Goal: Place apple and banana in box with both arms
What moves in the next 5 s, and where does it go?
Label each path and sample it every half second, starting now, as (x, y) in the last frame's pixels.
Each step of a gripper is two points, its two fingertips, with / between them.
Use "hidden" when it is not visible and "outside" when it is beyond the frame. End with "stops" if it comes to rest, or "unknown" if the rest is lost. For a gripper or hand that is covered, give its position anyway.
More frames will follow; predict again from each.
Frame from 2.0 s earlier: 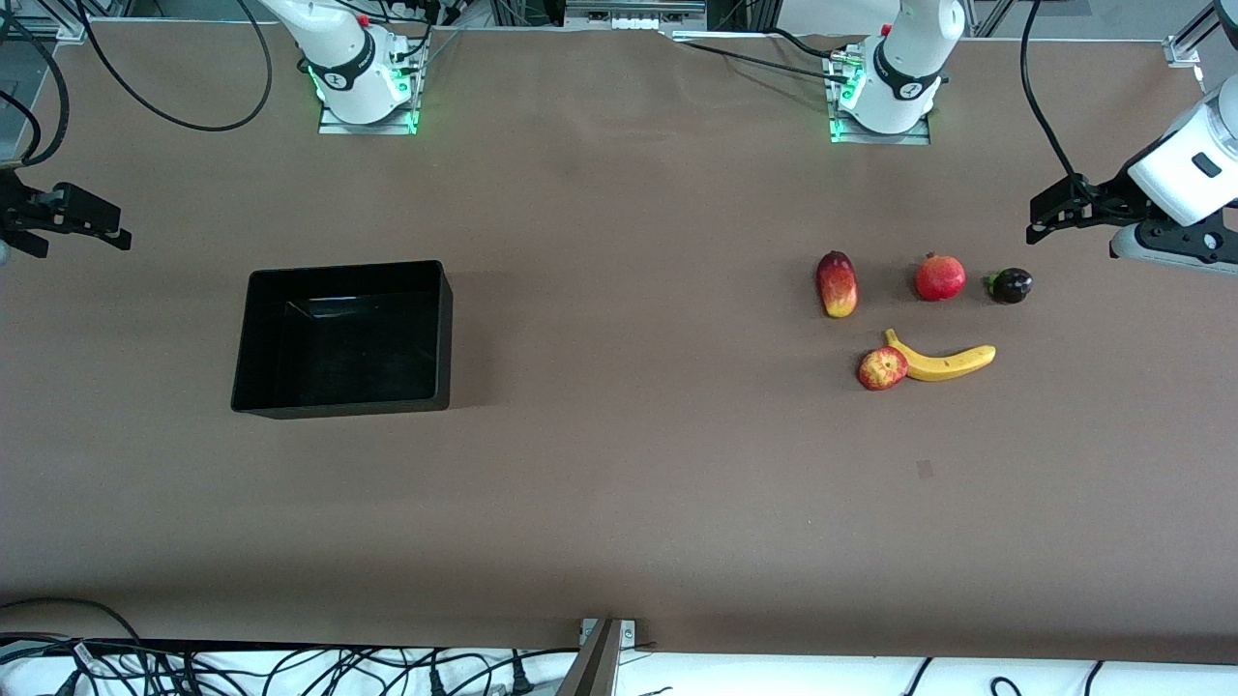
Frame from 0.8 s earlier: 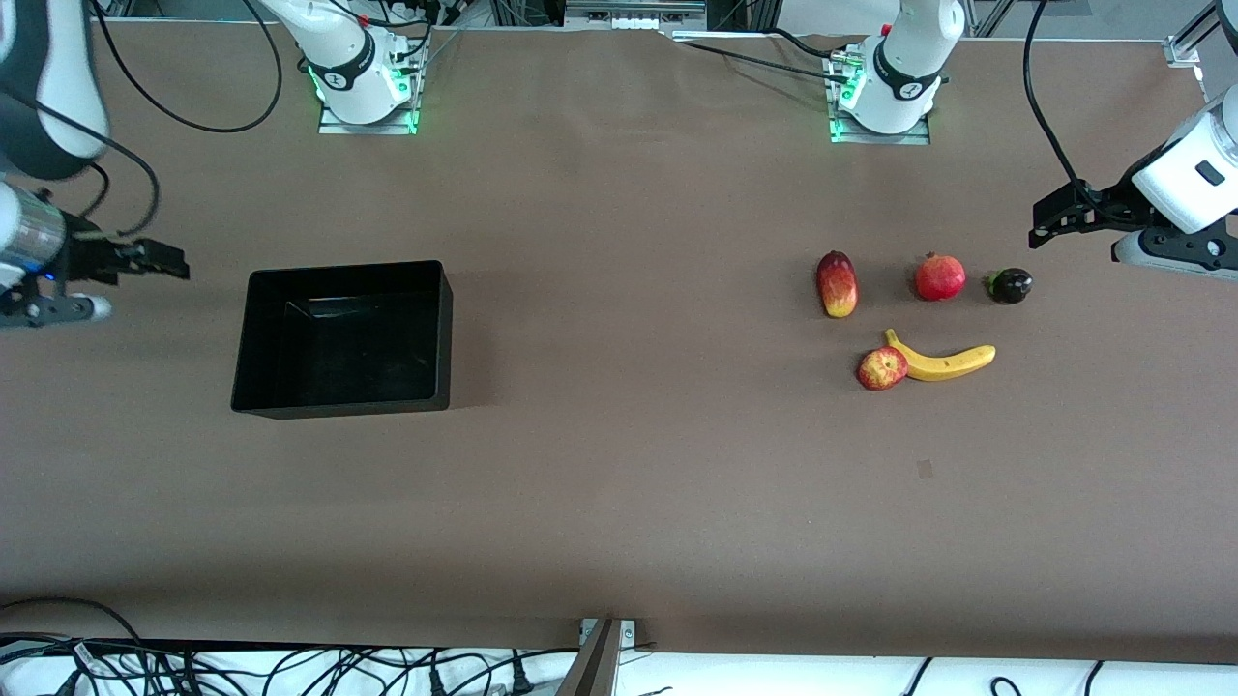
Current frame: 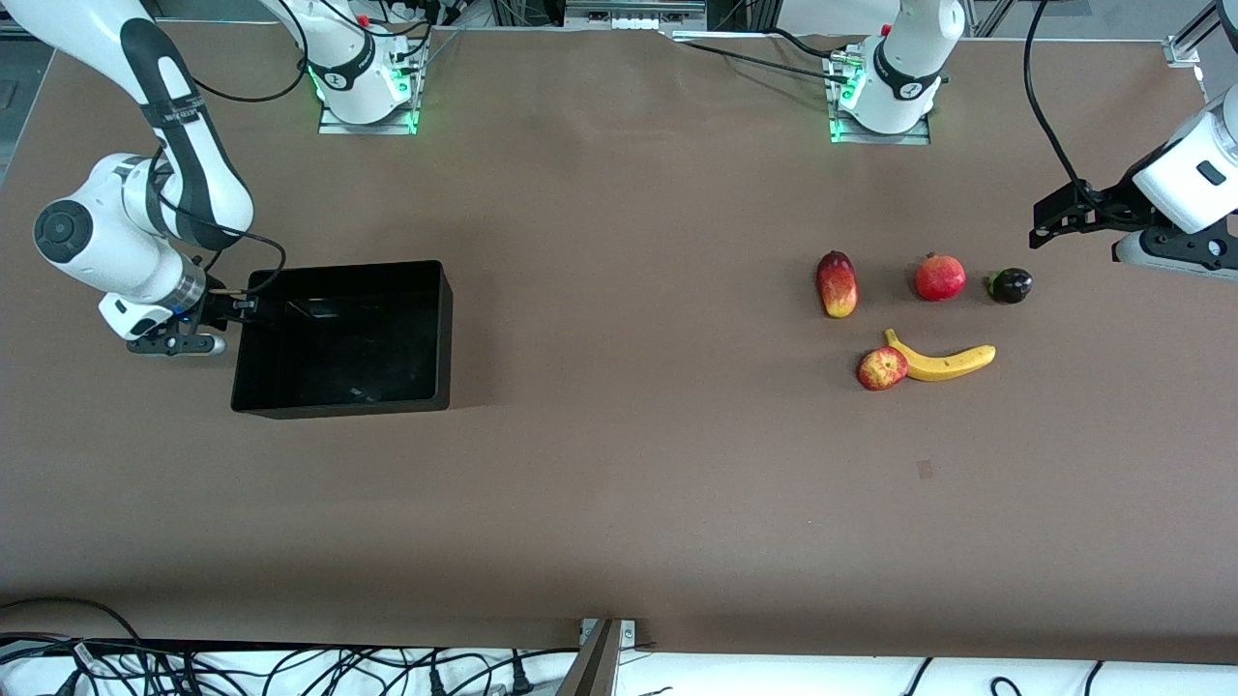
black box: (344, 338) (339, 340) (413, 337) (537, 331) (650, 331) (709, 335) stops
robot's left gripper: (1033, 242)/(1109, 255) (1033, 242)/(1109, 255) (1033, 242)/(1109, 255) (1034, 243)/(1109, 255) (1034, 243)/(1110, 255) (1034, 243)/(1110, 255) (1034, 243)/(1110, 255) (1034, 243)/(1110, 255) (1034, 243)/(1110, 255) (1028, 249)/(1103, 262) (993, 288)/(1061, 303)
robot's right gripper: (224, 325)/(273, 325) (248, 328)/(265, 328) (250, 332)/(251, 332) (376, 323)/(378, 323) (570, 309)/(572, 309) (610, 313)/(612, 313) (607, 315)/(632, 315) (488, 321)/(550, 324) (239, 312)/(311, 321) (145, 312)/(222, 311) (133, 298)/(211, 294)

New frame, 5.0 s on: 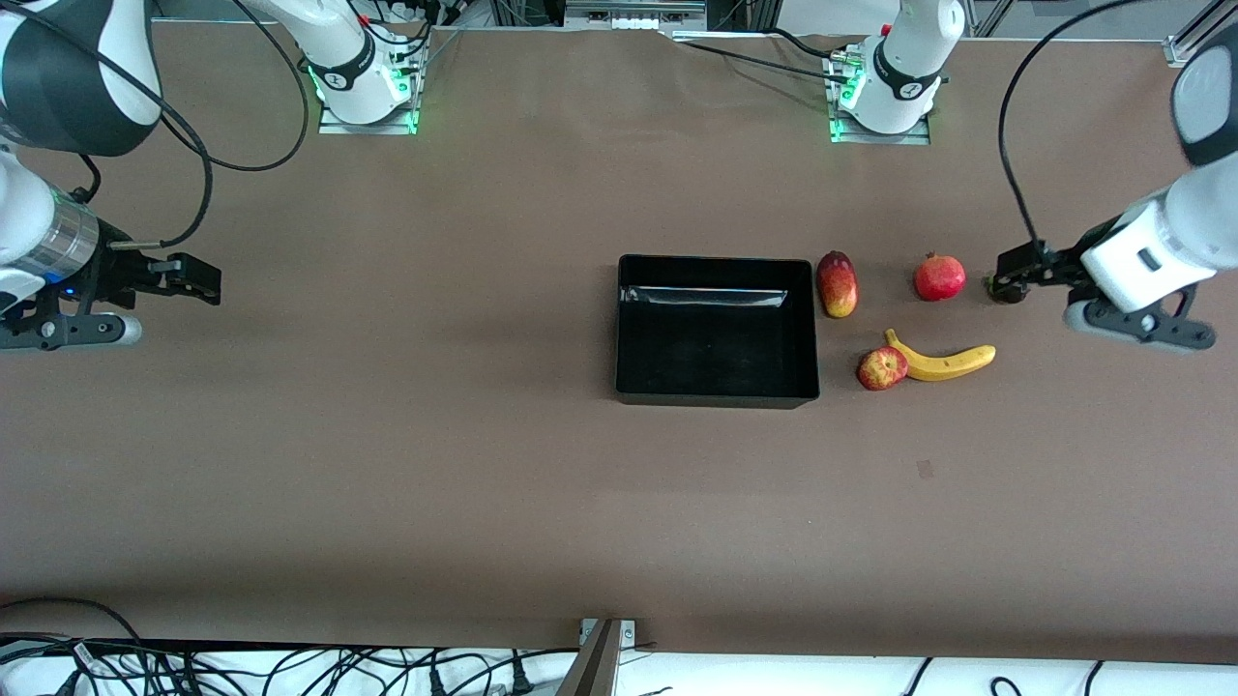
red-yellow apple: (882, 367) (882, 367) (882, 367) (879, 369) (882, 372) (889, 375) (894, 378) (807, 345) (720, 311) (677, 306) (668, 314)
robot's left gripper: (996, 286)/(1064, 301) (940, 354)/(997, 378) (876, 352)/(923, 381) (867, 345)/(906, 381) (867, 350)/(904, 387) (866, 356)/(895, 385) (883, 364)/(912, 392) (781, 290)/(818, 313) (696, 289)/(730, 305) (668, 299)/(701, 313) (651, 310)/(683, 324)
robot's right gripper: (134, 299)/(212, 296) (89, 260)/(165, 253) (61, 237)/(140, 230) stops

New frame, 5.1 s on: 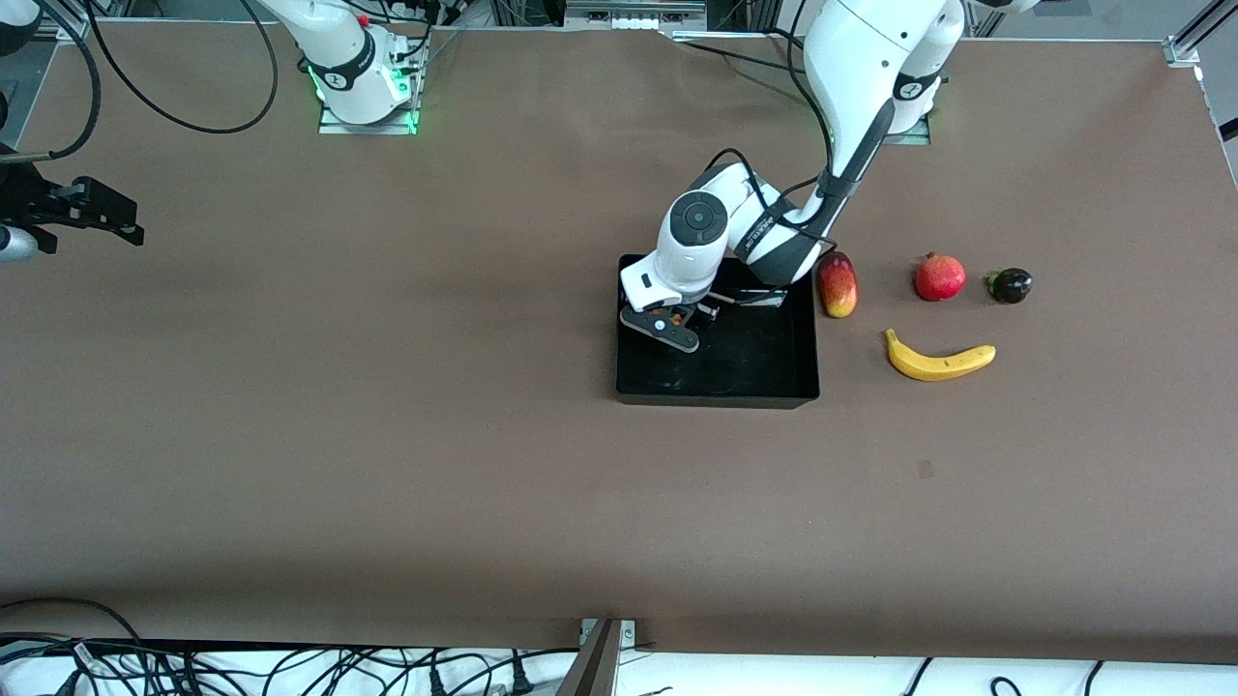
yellow banana: (940, 362) (940, 362) (940, 362) (939, 362) (937, 362) (936, 362) (937, 364) (938, 366) (935, 366) (827, 318) (755, 297)
robot's left gripper: (650, 310)/(684, 325) (656, 313)/(704, 332) (787, 332)/(846, 350) (912, 352)/(961, 386) (915, 348)/(946, 390) (905, 342)/(930, 386) (921, 343)/(944, 387) (931, 351)/(948, 386) (937, 365)/(945, 382) (851, 320)/(859, 339) (758, 288)/(765, 305)

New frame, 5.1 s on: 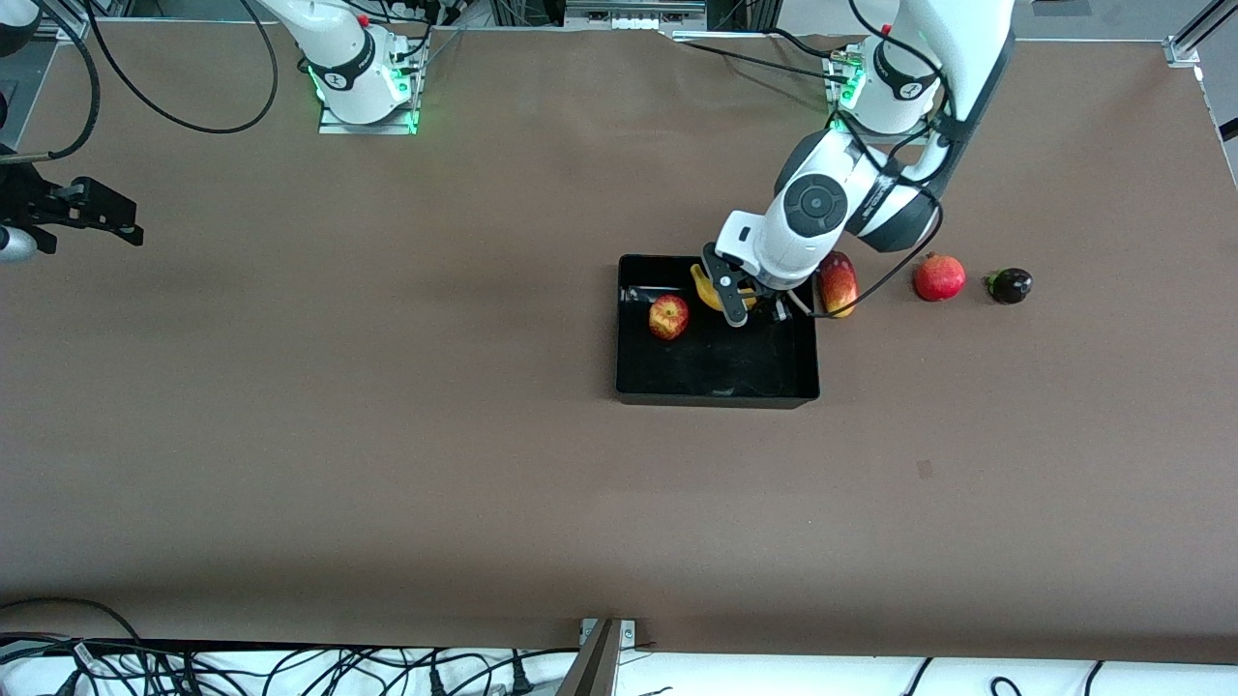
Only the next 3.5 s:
robot's left gripper: (748, 291)/(755, 307) (744, 299)/(753, 314) (743, 304)/(755, 317) (734, 303)/(760, 329) (788, 311)/(836, 347) (907, 244)/(975, 271) (981, 246)/(1055, 259) (986, 250)/(1060, 257)

